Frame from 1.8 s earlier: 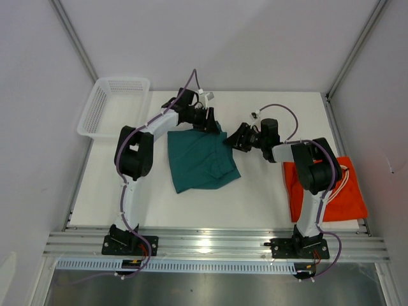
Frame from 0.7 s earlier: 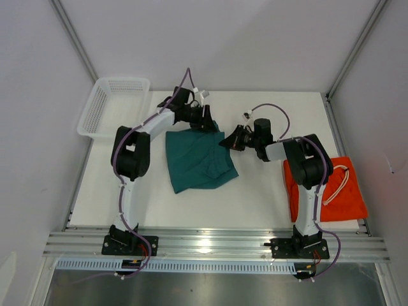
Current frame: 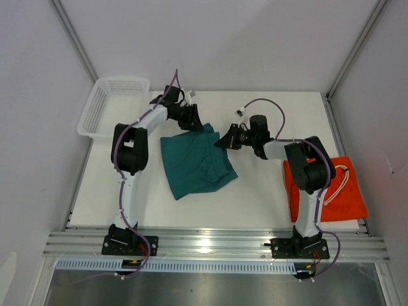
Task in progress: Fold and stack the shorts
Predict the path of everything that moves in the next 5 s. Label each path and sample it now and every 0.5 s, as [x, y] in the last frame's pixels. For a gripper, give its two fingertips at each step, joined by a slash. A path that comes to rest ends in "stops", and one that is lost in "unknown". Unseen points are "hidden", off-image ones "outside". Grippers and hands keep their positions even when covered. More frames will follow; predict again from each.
robot's left gripper: [198, 131]/[203, 130] [198, 136]/[203, 135] [198, 136]/[203, 135] [198, 135]/[203, 135] [194, 128]/[205, 127] [174, 134]/[187, 131] [179, 149]/[188, 143] [169, 157]/[180, 149] [171, 152]/[183, 145] [171, 150]/[184, 144] [164, 151]/[179, 145]
robot's right gripper: [216, 145]/[216, 145] [211, 143]/[211, 143] [202, 145]/[202, 145] [206, 149]/[206, 149] [208, 149]/[208, 149] [209, 148]/[209, 148] [210, 148]/[210, 148] [212, 147]/[213, 147] [212, 128]/[224, 131] [206, 164]/[223, 175] [208, 176]/[219, 193]

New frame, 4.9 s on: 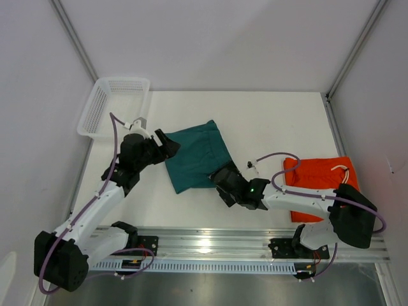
teal shorts: [199, 157] [199, 157] [198, 154] [216, 154] [221, 149] [221, 146] [220, 145] [220, 146] [220, 150] stops
robot's left gripper: [164, 151]/[179, 145] [159, 151]/[175, 146] [156, 152]/[173, 147] [167, 153]/[183, 148] [189, 134]/[204, 133] [196, 130]/[207, 130] [205, 135]/[208, 135] [199, 144]/[199, 144] [195, 151]/[196, 151] [180, 145]/[195, 140] [182, 149]/[198, 145]
robot's right gripper: [208, 176]/[220, 193] [202, 175]/[210, 192] [207, 177]/[207, 177] [242, 174]/[242, 174] [249, 159]/[249, 159] [249, 155]/[249, 155] [248, 154]/[248, 154] [248, 153]/[248, 153] [245, 151]/[250, 153] [245, 146]/[256, 152] [245, 148]/[254, 152]

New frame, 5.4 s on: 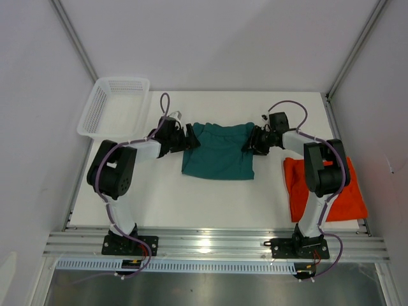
teal shorts: [219, 152] [220, 152] [236, 153] [289, 155] [315, 177] [323, 183] [329, 186] stops
robot's left gripper: [185, 148]/[200, 145] [199, 150]/[201, 150] [214, 153]/[214, 153] [269, 158]/[269, 158] [294, 177]/[294, 177] [313, 190]/[313, 190] [311, 186]/[312, 187] [286, 188]/[305, 195] [269, 156]/[288, 160] [272, 174]/[288, 177] [260, 172]/[275, 174]
robot's right gripper: [243, 150]/[249, 153] [246, 152]/[246, 152] [257, 145]/[257, 145] [315, 138]/[315, 138] [346, 169]/[346, 169] [359, 171]/[359, 171] [357, 172]/[357, 172] [360, 159]/[369, 173] [331, 149]/[338, 159] [322, 155]/[324, 164] [308, 165]/[307, 173]

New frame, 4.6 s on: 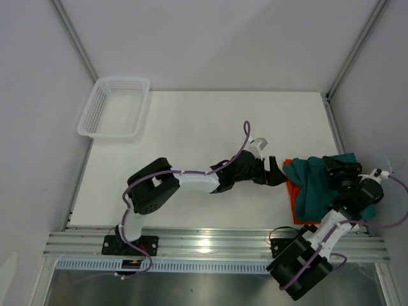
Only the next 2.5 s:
robot's left gripper: [271, 175]/[286, 178] [259, 173]/[274, 175] [257, 174]/[272, 176] [228, 147]/[245, 149] [166, 161]/[185, 162] [156, 181]/[175, 181]
robot's right gripper: [325, 157]/[326, 165] [304, 164]/[304, 173] [307, 162]/[308, 171] [285, 129]/[298, 138] [241, 155]/[260, 152] [238, 177]/[257, 171]

